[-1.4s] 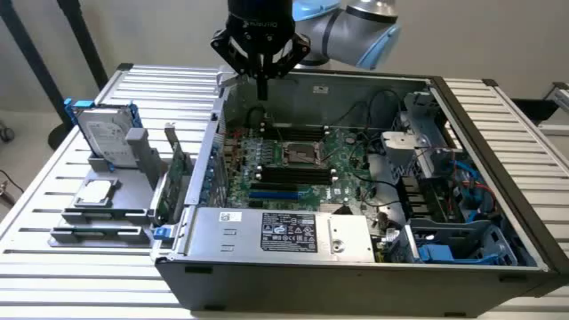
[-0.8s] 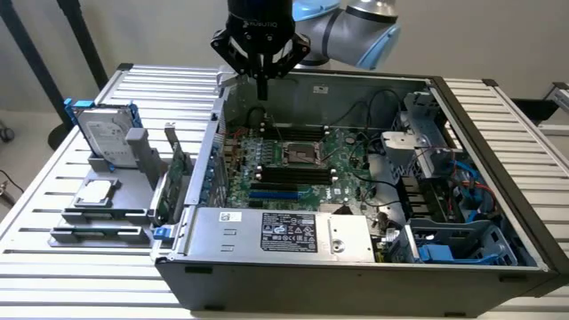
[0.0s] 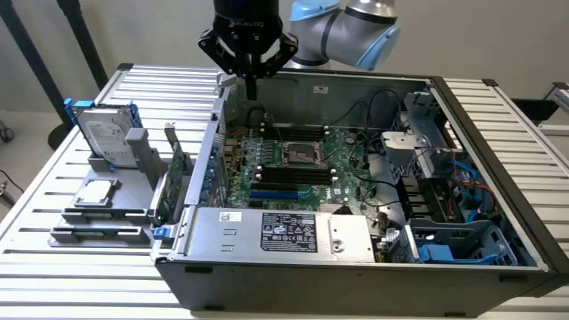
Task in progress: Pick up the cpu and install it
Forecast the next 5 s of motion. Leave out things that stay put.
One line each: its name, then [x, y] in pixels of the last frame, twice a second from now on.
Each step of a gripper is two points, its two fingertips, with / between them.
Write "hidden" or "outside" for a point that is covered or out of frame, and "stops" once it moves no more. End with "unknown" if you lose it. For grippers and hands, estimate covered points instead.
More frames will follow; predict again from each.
gripper: [253, 96]/[252, 96] [237, 96]/[237, 96] [222, 96]/[221, 96] [206, 96]/[206, 96] [191, 96]/[191, 96] [176, 96]/[175, 96] [160, 96]/[160, 96] [145, 96]/[144, 96] [129, 98]/[129, 98] [115, 100]/[114, 100] [101, 103]/[100, 103]

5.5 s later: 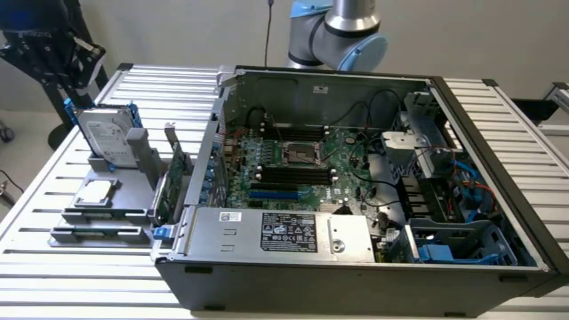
gripper: [87, 106]/[86, 106] [73, 109]/[73, 109] [67, 110]/[66, 110] [67, 110]/[66, 110] [67, 110]/[66, 110] [68, 110]/[65, 110] [74, 111]/[59, 110] [82, 114]/[54, 112] [85, 119]/[54, 117] [87, 125]/[56, 123] [89, 130]/[58, 128]

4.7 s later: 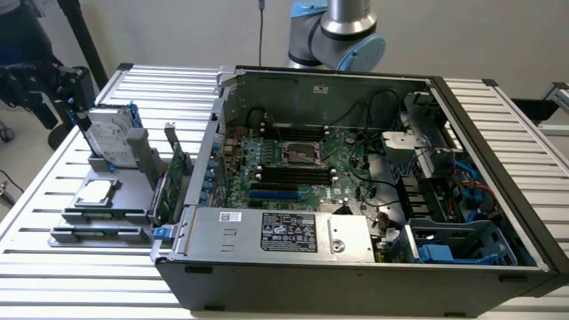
gripper: [88, 127]/[57, 125] [90, 132]/[59, 130] [91, 136]/[61, 135] [93, 140]/[62, 139] [93, 144]/[64, 143] [93, 149]/[64, 147] [93, 154]/[64, 153] [95, 159]/[66, 158] [98, 163]/[69, 162] [100, 167]/[71, 166] [102, 171]/[73, 170]

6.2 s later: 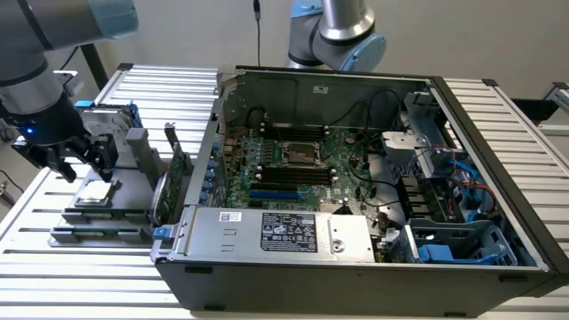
gripper: [108, 180]/[75, 180] [109, 184]/[77, 184] [111, 187]/[79, 187] [111, 188]/[79, 188] stops

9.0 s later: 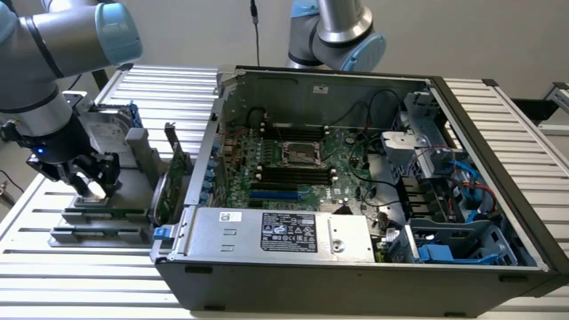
silver CPU chip: [95, 190] [92, 185] [88, 179] [85, 174] [82, 167] [79, 157] [77, 147] [74, 138] [72, 127] [75, 116] [82, 104]
gripper: [110, 194]/[86, 193] [109, 192]/[86, 192] [106, 187]/[82, 186] [101, 179]/[76, 178] [97, 170]/[71, 169] [93, 161]/[66, 160] [91, 152]/[63, 151] [91, 141]/[62, 140] [91, 130]/[61, 129] [94, 118]/[62, 117] [101, 105]/[68, 105]

